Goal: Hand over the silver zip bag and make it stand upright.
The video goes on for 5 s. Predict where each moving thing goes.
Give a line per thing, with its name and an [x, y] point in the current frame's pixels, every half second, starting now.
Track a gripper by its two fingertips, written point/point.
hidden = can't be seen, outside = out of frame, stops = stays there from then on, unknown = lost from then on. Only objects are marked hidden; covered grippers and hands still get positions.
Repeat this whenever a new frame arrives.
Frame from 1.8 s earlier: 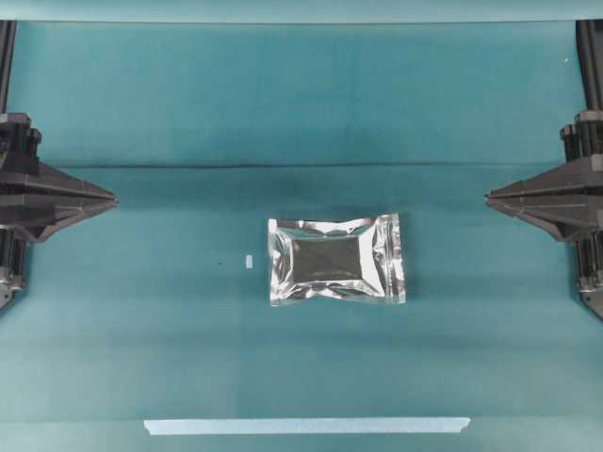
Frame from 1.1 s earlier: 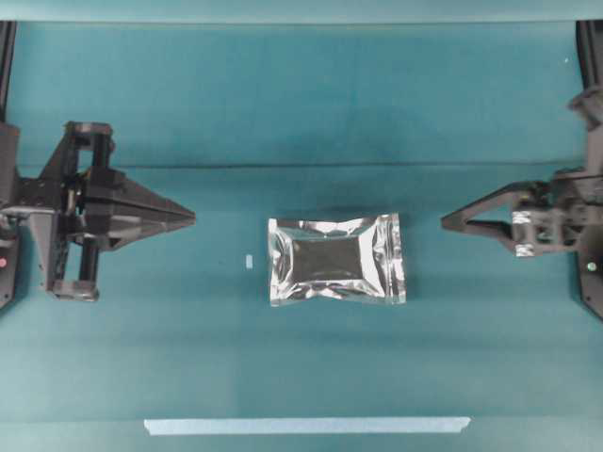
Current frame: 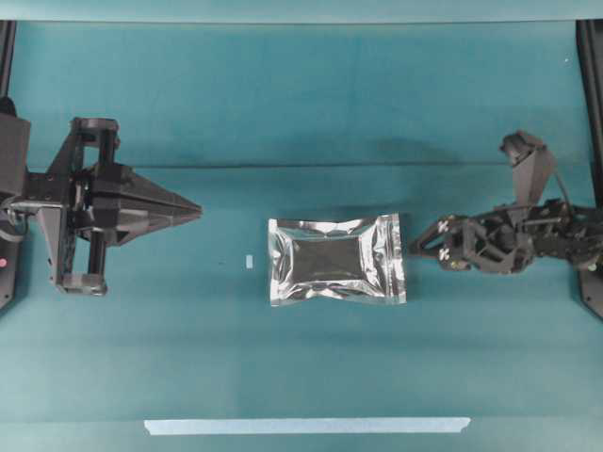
silver zip bag: [336, 260] [336, 260] [336, 260] [336, 258] [337, 247] [338, 235] [328, 238] [320, 242] [318, 244] [317, 240] [317, 238]
left gripper: [202, 208]/[202, 213] [202, 204]/[202, 209] [197, 204]/[197, 209] [193, 204]/[193, 208] [191, 199]/[191, 204] [190, 195]/[190, 200] [189, 198]/[189, 203] [188, 188]/[190, 227] [193, 192]/[198, 243] [197, 199]/[202, 247] [208, 203]/[214, 250]
right gripper: [409, 246]/[409, 250] [377, 251]/[380, 256] [373, 252]/[375, 257] [368, 251]/[370, 255] [357, 238]/[360, 243] [347, 226]/[350, 231] [339, 229]/[341, 235] [332, 233]/[333, 238] [329, 235]/[330, 240] stops

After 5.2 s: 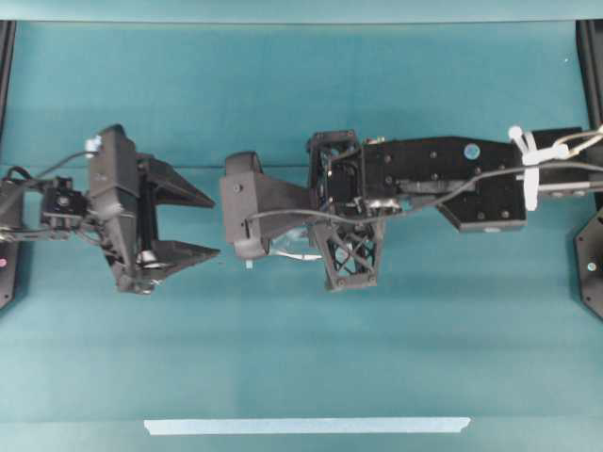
left gripper: [215, 204]/[220, 251] [244, 209]/[250, 255] [275, 215]/[280, 260] [297, 220]/[301, 265] [315, 227]/[320, 266] [317, 236]/[322, 264] [316, 237]/[320, 260] [315, 236]/[319, 256] [315, 234]/[318, 254] stops
right gripper: [327, 234]/[328, 240] [327, 236]/[328, 242] [327, 237]/[328, 243] [327, 238]/[328, 244] [327, 239]/[328, 244] [327, 239]/[328, 245] [327, 238]/[328, 244] [327, 225]/[327, 240] [327, 203]/[325, 232] [328, 181]/[323, 224] [356, 167]/[348, 216]

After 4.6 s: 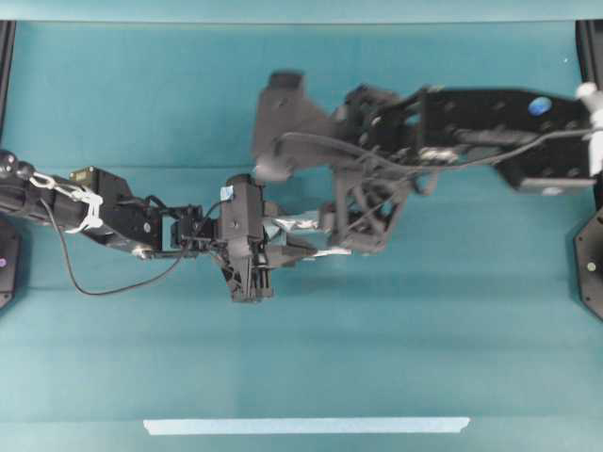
right gripper: [328, 175]/[322, 222] [365, 165]/[356, 214] [402, 155]/[389, 206] [416, 153]/[401, 205] [414, 156]/[400, 209] [413, 160]/[399, 214] [412, 162]/[398, 215] [411, 164]/[398, 216] [410, 165]/[397, 217] stops

